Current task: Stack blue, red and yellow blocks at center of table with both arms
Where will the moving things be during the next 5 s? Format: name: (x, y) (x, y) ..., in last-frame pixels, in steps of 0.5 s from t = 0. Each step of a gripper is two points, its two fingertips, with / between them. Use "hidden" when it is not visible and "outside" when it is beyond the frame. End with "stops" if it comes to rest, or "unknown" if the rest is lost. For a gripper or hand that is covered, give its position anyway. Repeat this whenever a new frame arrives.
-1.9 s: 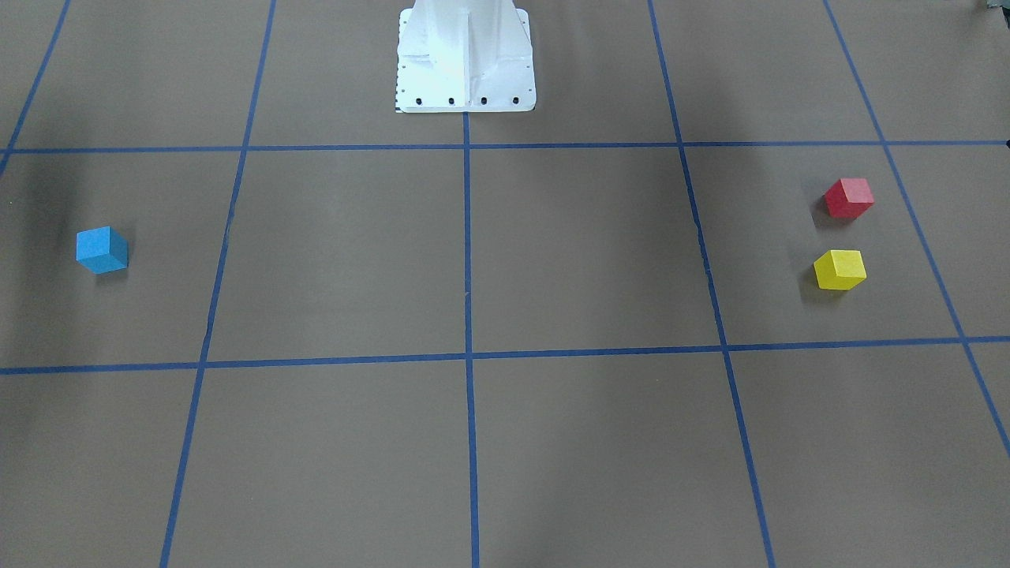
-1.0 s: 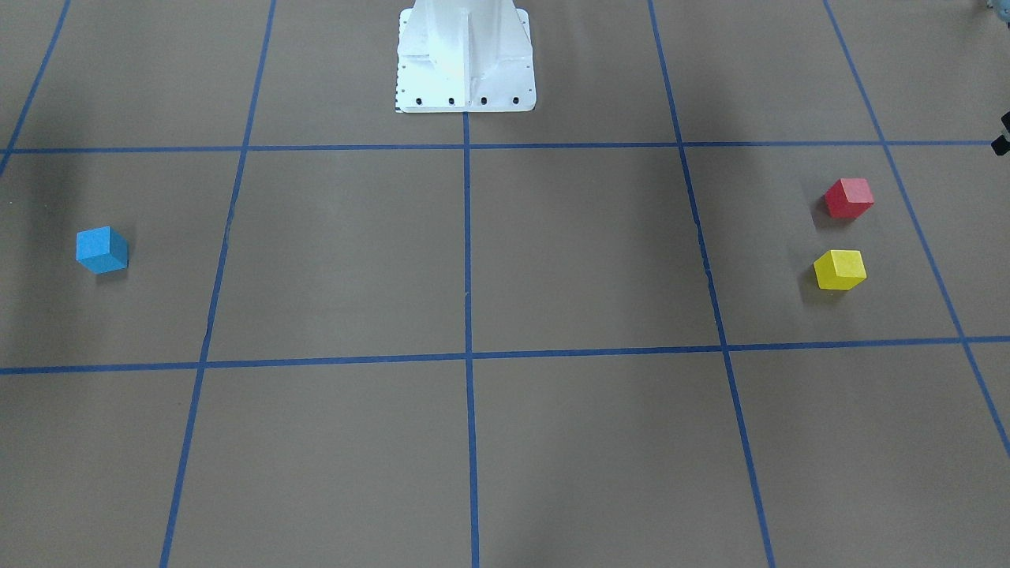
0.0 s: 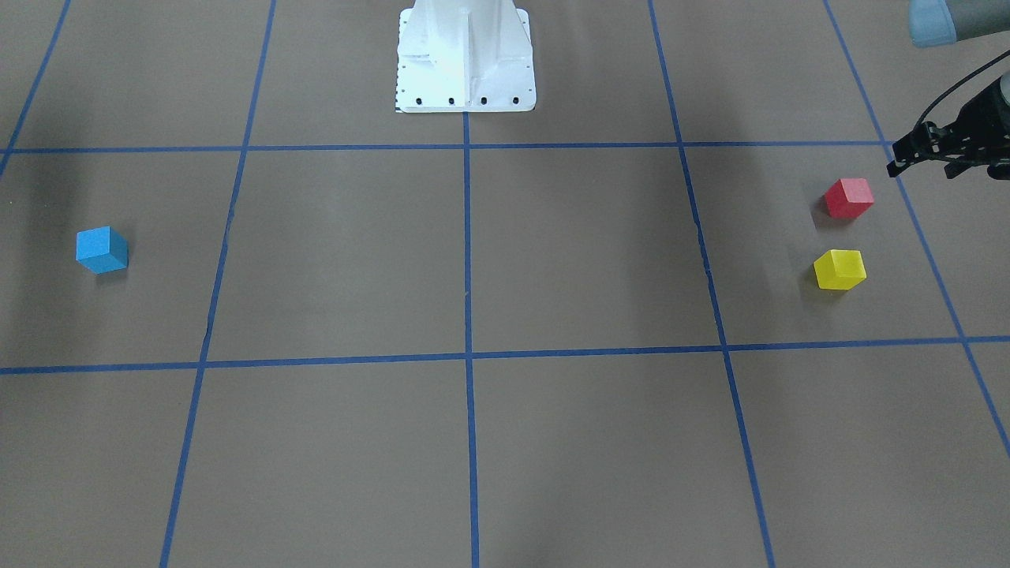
blue block: (101, 249) (101, 249) (101, 249) (107, 252) (112, 254) (165, 257) (316, 263) (427, 269) (463, 272) stops
robot's right gripper: outside outside (88, 245)/(31, 253) (124, 239)/(68, 249) (127, 246)/(80, 254) (158, 259)/(127, 266) (326, 266)/(295, 269) (459, 274)/(428, 271) (482, 273)/(452, 270) stops

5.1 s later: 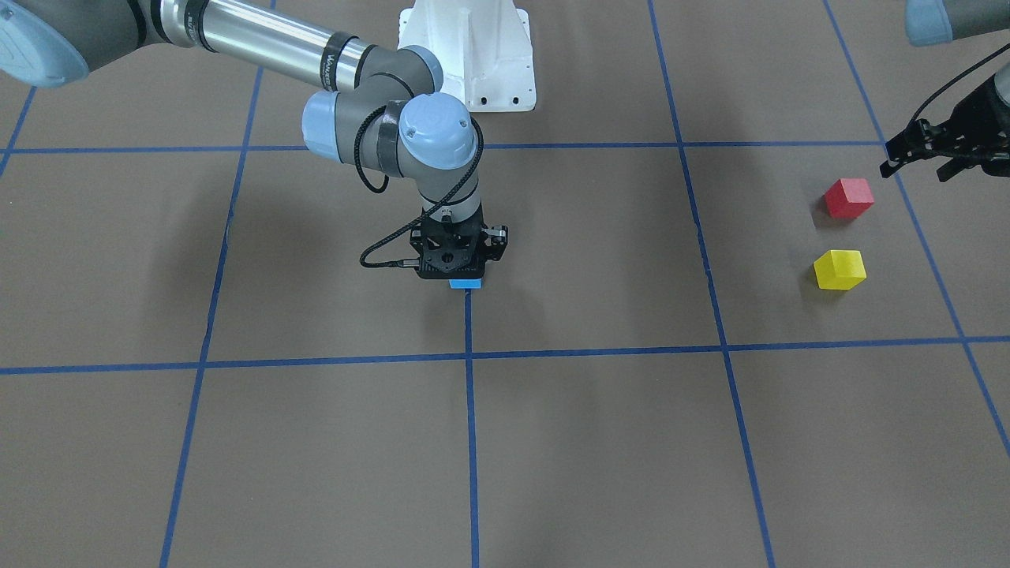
red block: (847, 197) (847, 197) (847, 197) (847, 197) (847, 197) (840, 196) (834, 196) (733, 219) (627, 244) (543, 263) hidden
robot's left gripper: (938, 178)/(884, 174) (938, 178)/(885, 174) (936, 181)/(883, 177) (914, 195)/(865, 193) (891, 203)/(844, 199) (871, 202)/(827, 196) (845, 202)/(819, 198) (793, 213)/(762, 207) (660, 225)/(623, 219) (543, 282)/(506, 276) (507, 289)/(473, 282)
robot's right gripper: (482, 269)/(452, 269) (492, 267)/(444, 267) (491, 267)/(435, 268) (429, 261)/(372, 261) (406, 262)/(350, 261) (400, 263)/(345, 261) (380, 264)/(324, 262) (342, 277)/(285, 275) (291, 294)/(232, 291) (214, 296)/(151, 295) (111, 292)/(43, 295)

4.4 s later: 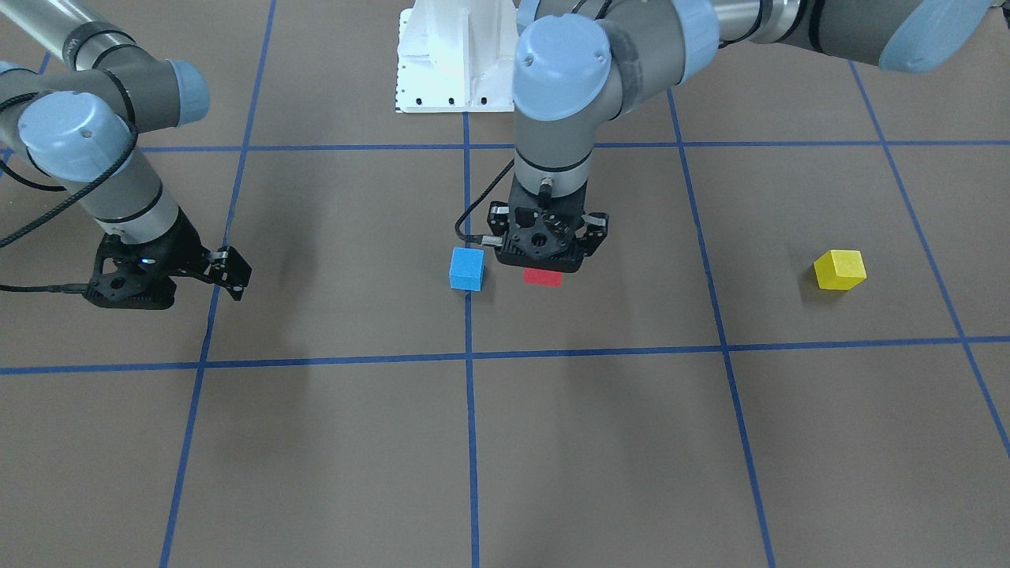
red block: (543, 263) hidden hidden hidden hidden (464, 254) stops
robot's left gripper: (562, 270)/(524, 265) (513, 292)/(478, 286) (491, 270)/(457, 267) (483, 258)/(450, 256) (482, 257)/(449, 254) (484, 262)/(451, 259) (482, 261)/(449, 258) (482, 261)/(449, 258) (482, 261)/(449, 258) (486, 259)/(440, 255) (495, 251)/(436, 245)
robot's right gripper: (236, 296)/(174, 294) (122, 293)/(55, 296) (98, 292)/(31, 295) stops

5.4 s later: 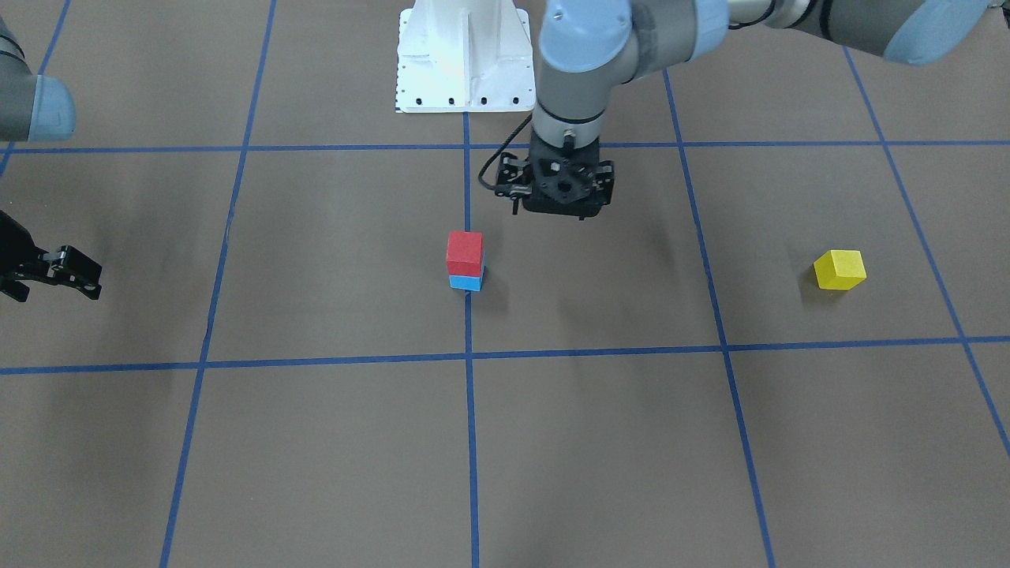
yellow block: (840, 270) (840, 270) (840, 270) (840, 270) (839, 269) (828, 266) (691, 246) (553, 226) hidden hidden hidden
robot's left gripper: (575, 221)/(515, 215) (755, 215)/(695, 209) (868, 244)/(815, 236) (877, 263)/(825, 257) (872, 277)/(822, 273) (846, 276)/(816, 273) (742, 255)/(711, 255) (562, 220)/(525, 219) (483, 248)/(446, 246) stops
robot's right gripper: (96, 294)/(29, 297) (96, 295)/(29, 297) (96, 295)/(29, 298) (97, 295)/(30, 298) (97, 295)/(30, 298) (97, 294)/(31, 298) (93, 293)/(26, 297) (24, 279)/outside outside stops

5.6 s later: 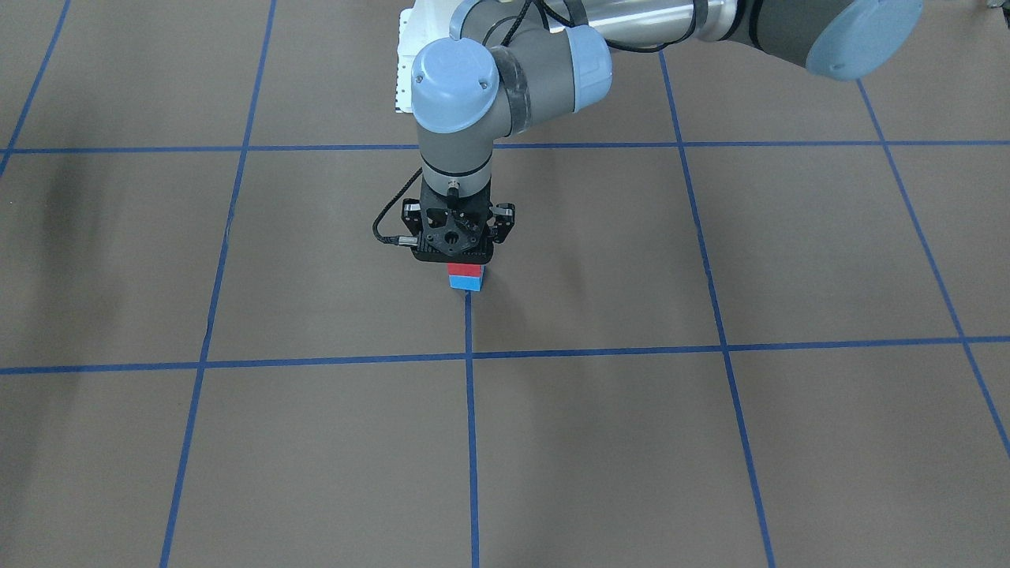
robot's left gripper: (477, 254)/(441, 252) (481, 255)/(445, 253) (484, 254)/(448, 252) (482, 254)/(446, 252) (481, 253)/(444, 251) (482, 255)/(445, 253) (493, 252)/(431, 249) (543, 214)/(479, 206) (787, 204)/(719, 193) outside/(951, 209) outside/(986, 202)

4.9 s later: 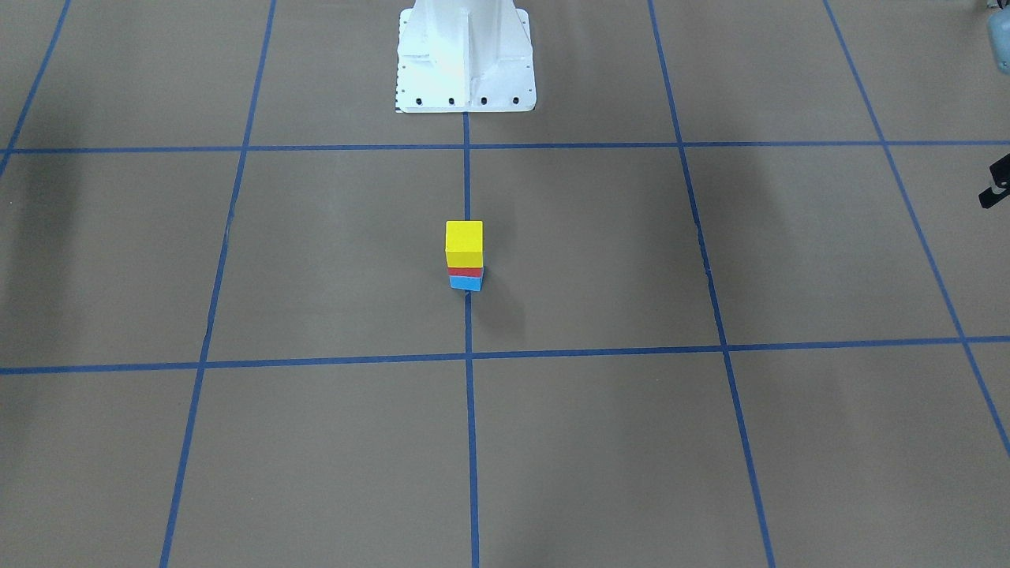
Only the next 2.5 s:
robot's left gripper: outside/(986, 204) outside/(1004, 196) outside outside/(1002, 186) stops

